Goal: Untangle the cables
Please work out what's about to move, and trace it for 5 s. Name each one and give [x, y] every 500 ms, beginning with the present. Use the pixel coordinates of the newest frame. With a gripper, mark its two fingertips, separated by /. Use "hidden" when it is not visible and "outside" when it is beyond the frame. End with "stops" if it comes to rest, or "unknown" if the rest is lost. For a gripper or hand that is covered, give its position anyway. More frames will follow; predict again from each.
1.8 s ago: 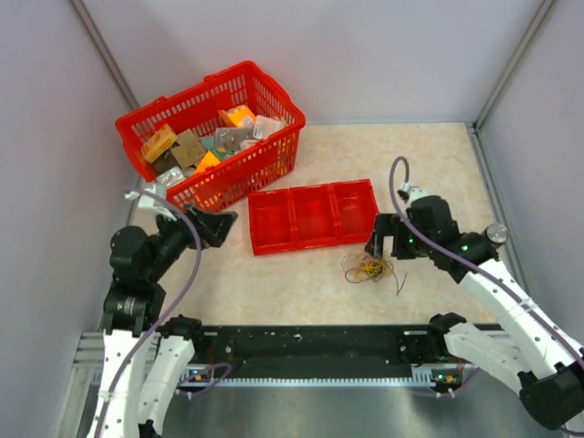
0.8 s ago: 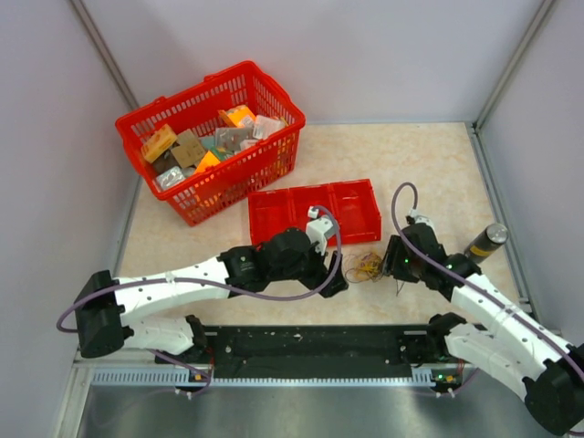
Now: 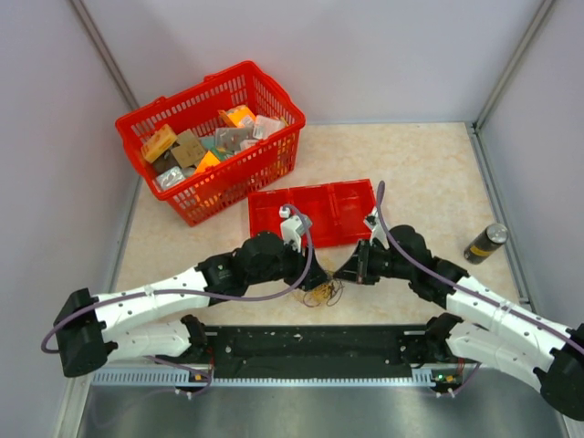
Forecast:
yellow cable: [319, 291] [318, 294] [318, 293] [304, 280] [250, 237] [265, 224] [265, 228] [271, 227] [275, 223] stops
yellow cable: [320, 292] [319, 294] [319, 293] [323, 290] [338, 281] stops
thin pink cable: [319, 292] [317, 293] [316, 293] [318, 290] [330, 284] stops
yellow cable: [318, 293] [317, 296] [317, 295] [321, 292] [337, 285] stops
dark purple-brown cable: [324, 291] [323, 292] [326, 295] [332, 292] [342, 283] stops
robot's left gripper: [319, 272]/[329, 277] [322, 281]/[332, 286] [325, 284]/[325, 284] [320, 274]/[320, 274] [281, 239]/[281, 239] [273, 218]/[273, 218] [278, 215]/[278, 215] [284, 205]/[284, 205] [300, 203]/[300, 203] [276, 207]/[297, 199] [328, 253]/[342, 259]
robot's right gripper: [333, 276]/[333, 276] [330, 277]/[330, 277] [328, 277]/[334, 277] [327, 285]/[341, 283] [353, 279]/[354, 279] [348, 266]/[366, 264] [353, 266]/[371, 263] [355, 269]/[372, 267] [355, 270]/[373, 268] [355, 274]/[372, 272] [348, 279]/[363, 278]

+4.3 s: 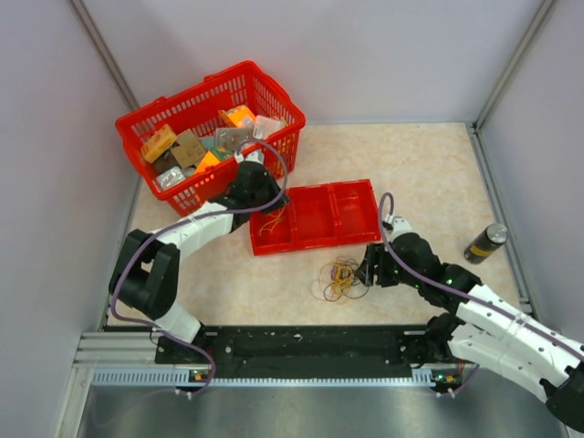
yellow cable: [340, 278] [340, 278] [340, 278] [340, 278] [340, 278] [343, 278] [316, 250] [269, 222] [278, 231] [285, 228] [282, 220]
thin pink cable: [332, 281] [332, 281] [332, 281] [332, 281] [332, 281] [336, 284] [350, 284] [349, 279] stops
yellow cable: [339, 284] [339, 284] [339, 284] [339, 284] [339, 286] [341, 288] [356, 286] stops
dark purple-brown cable: [345, 280] [345, 280] [345, 280] [345, 280] [345, 280] [347, 279] [359, 275] [364, 271] stops
robot's left gripper: [287, 201]/[289, 200] [297, 222]/[313, 221] [336, 261]/[348, 270] [331, 253]/[346, 265] [341, 260]/[341, 260] [340, 264]/[340, 264] [294, 226]/[294, 226] [239, 213]/[239, 213] [282, 220]/[282, 220] [274, 204]/[274, 204] [273, 202]/[273, 202]
robot's right gripper: [355, 273]/[373, 270] [353, 276]/[370, 274] [348, 282]/[361, 282] [348, 285]/[362, 286] [348, 277]/[362, 279] [349, 280]/[356, 281] [372, 271]/[375, 271] [378, 271]/[387, 273] [366, 261]/[383, 263] stops

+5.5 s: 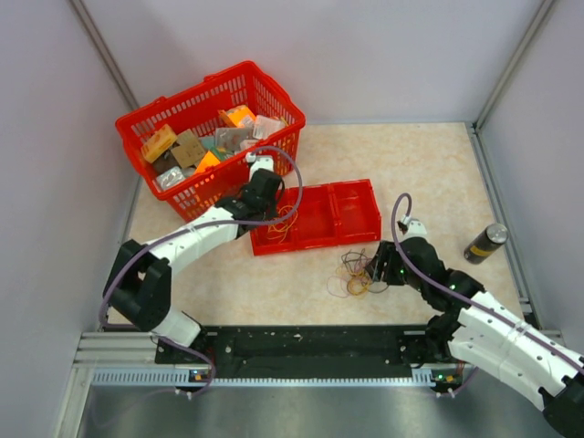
yellow cable: [282, 222] [278, 227] [273, 233] stops
thin pink cable: [349, 279] [349, 279] [349, 279] [349, 279] [349, 279] [349, 279] [352, 276] [347, 270] [339, 263] [296, 247] [286, 234]
yellow cable: [359, 284] [359, 284] [359, 284] [359, 284] [359, 284] [359, 284] [355, 281] [359, 278] [364, 275] [377, 273] [376, 273]
dark purple-brown cable: [364, 271] [364, 271] [364, 271] [364, 271] [364, 271] [364, 271] [362, 270] [366, 267] [371, 264] [386, 263] [385, 263]
robot's left gripper: [265, 207]/[265, 207] [264, 210]/[274, 211] [264, 206]/[284, 208] [330, 272]/[342, 277] [343, 285]/[348, 287] [342, 279]/[348, 282] [340, 278]/[340, 278] [346, 280]/[346, 280] [318, 256]/[318, 256] [270, 234]/[270, 234] [238, 229]/[238, 229]
robot's right gripper: [367, 267]/[383, 268] [367, 266]/[383, 267] [367, 267]/[383, 268] [368, 268]/[382, 269] [367, 271]/[381, 273] [366, 271]/[380, 273] [355, 280]/[376, 281] [354, 277]/[359, 277] [380, 268]/[380, 268] [393, 270]/[393, 270] [397, 268]/[397, 268]

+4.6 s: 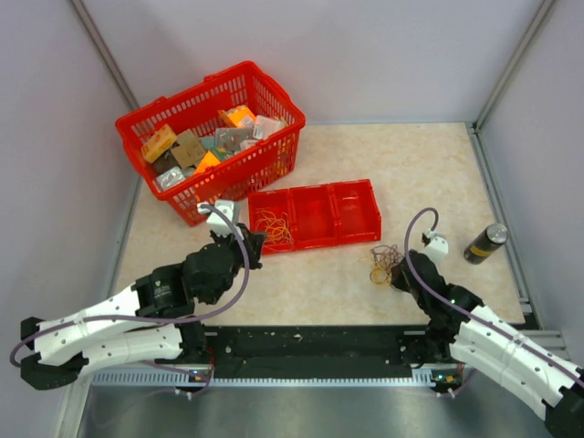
thin pink cable: [280, 241] [287, 232] [294, 223] [308, 216] [317, 216] [323, 217] [319, 219] [314, 221] stops
yellow cable: [378, 273] [375, 273] [373, 274] [371, 276] [369, 283] [366, 289] [355, 295] [343, 300] [342, 300] [343, 300] [336, 288]
dark purple-brown cable: [387, 263] [385, 263] [382, 263] [380, 265] [377, 271] [373, 276] [362, 281] [351, 287] [347, 287] [348, 287] [356, 284]
robot's left gripper: [263, 233]/[263, 233] [237, 229]/[237, 229] [261, 223]/[261, 223] [309, 200]/[309, 200] [313, 209]/[313, 209] [312, 213]/[312, 213] [295, 220]/[318, 217] [320, 264]/[335, 271] [307, 285]/[323, 295] [315, 292]/[315, 292] [296, 262]/[296, 262]
robot's right gripper: [393, 269]/[394, 269] [397, 268]/[397, 268] [390, 267]/[390, 267] [382, 271]/[383, 271] [380, 277]/[380, 277] [379, 279]/[380, 279] [376, 283]/[376, 283] [351, 290]/[351, 290] [346, 289]/[347, 289] [348, 290]/[348, 290] [367, 286]/[368, 286]

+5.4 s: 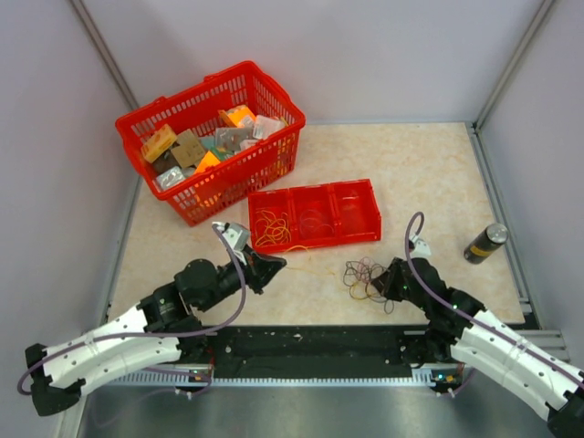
yellow cable: [327, 272] [296, 258] [280, 254] [267, 251] [260, 249] [244, 252] [228, 258] [229, 260] [225, 261] [317, 294] [353, 311]
dark purple-brown cable: [367, 281] [364, 280] [355, 282] [342, 284] [358, 282] [380, 281] [389, 279] [392, 278] [393, 275] [383, 275] [370, 279]
robot's left gripper: [285, 260]/[285, 260] [245, 239]/[245, 239] [214, 232]/[214, 232] [199, 233]/[199, 233] [194, 233]/[194, 233] [131, 233]/[131, 233] [100, 238]/[100, 238] [101, 243]/[101, 243] [74, 239]/[74, 239] [272, 269]/[272, 269] [341, 294]/[341, 294]
robot's right gripper: [372, 282]/[373, 282] [371, 282]/[383, 285] [358, 285]/[379, 286] [344, 279]/[362, 279] [365, 276]/[365, 276] [400, 272]/[400, 272] [418, 275]/[418, 275] [422, 273]/[423, 273] [423, 270]/[423, 271] [399, 264]/[399, 265] [385, 266]/[386, 266]

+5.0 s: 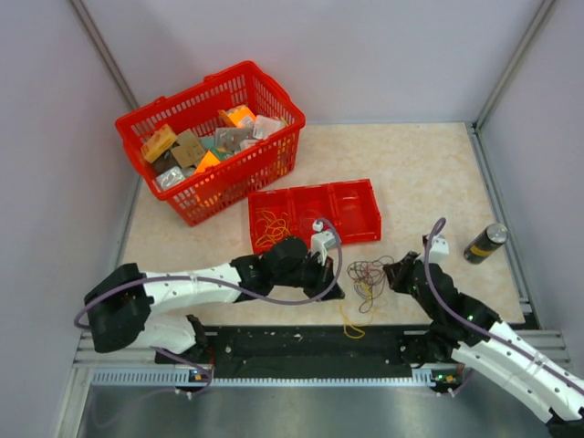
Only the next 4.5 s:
yellow cable: [356, 312] [357, 308] [349, 306] [347, 307] [333, 302] [326, 294] [326, 295] [324, 295] [317, 267] [309, 234]
robot's left gripper: [344, 295]/[344, 295] [340, 286]/[340, 286] [323, 279]/[323, 279] [320, 281]/[320, 281] [310, 278]/[310, 278] [305, 277]/[305, 277] [303, 280]/[303, 280] [302, 279]/[302, 279] [297, 273]/[297, 273] [293, 249]/[293, 249]
robot's right gripper: [385, 266]/[386, 266] [371, 273]/[392, 277] [361, 284]/[382, 283] [353, 305]/[364, 304] [340, 306]/[347, 306] [355, 286]/[377, 286] [362, 296]/[374, 299] [366, 284]/[366, 284] [389, 241]/[389, 241] [328, 245]/[328, 245]

